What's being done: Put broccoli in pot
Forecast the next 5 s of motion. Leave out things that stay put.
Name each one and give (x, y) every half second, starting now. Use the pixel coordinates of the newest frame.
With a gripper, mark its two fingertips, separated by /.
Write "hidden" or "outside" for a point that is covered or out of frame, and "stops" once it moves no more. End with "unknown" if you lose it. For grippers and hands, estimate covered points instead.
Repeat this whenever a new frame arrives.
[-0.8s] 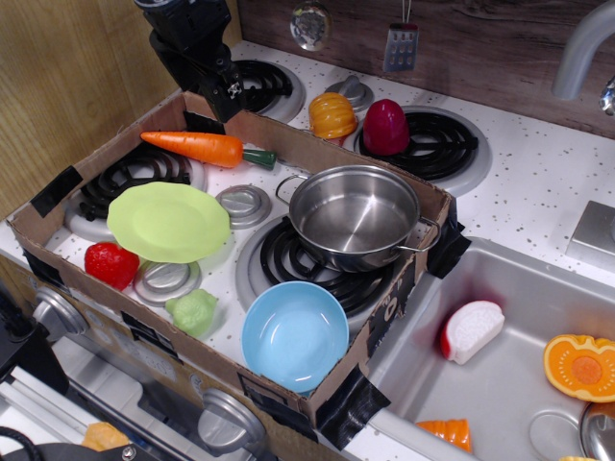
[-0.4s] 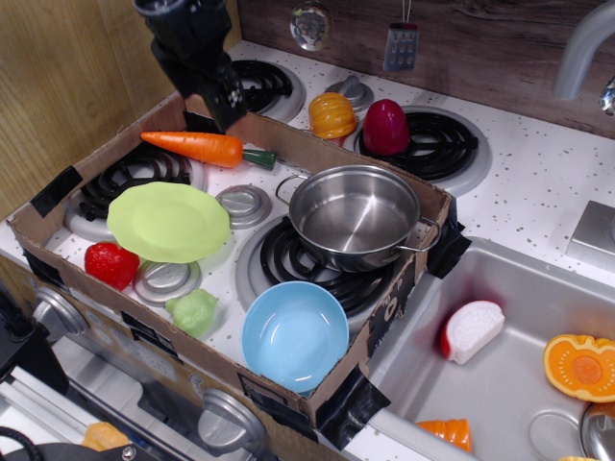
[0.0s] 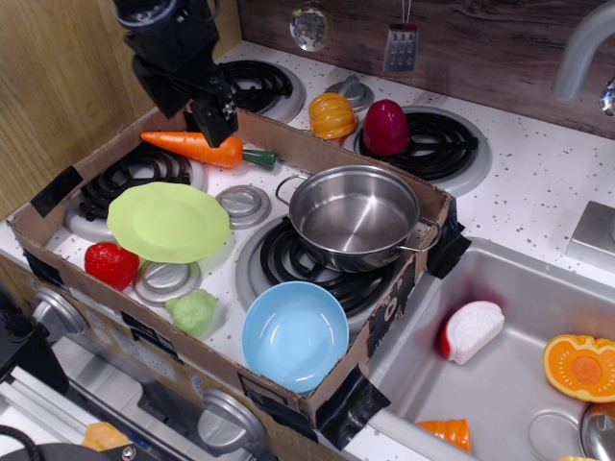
green toy broccoli: (192, 311) (192, 311) (192, 311) (192, 311) (192, 311) (191, 313) (181, 314) (135, 248) (166, 176) (251, 186) (336, 196)
black robot gripper: (168, 116)/(215, 146) (151, 185)/(207, 208) (135, 253)/(198, 269) (140, 301)/(208, 318) (157, 305)/(219, 328) (169, 304)/(233, 328) (188, 307)/(207, 319) (143, 237)/(160, 248) (175, 164)/(192, 175) (255, 169)/(278, 177) (334, 173)/(364, 179)

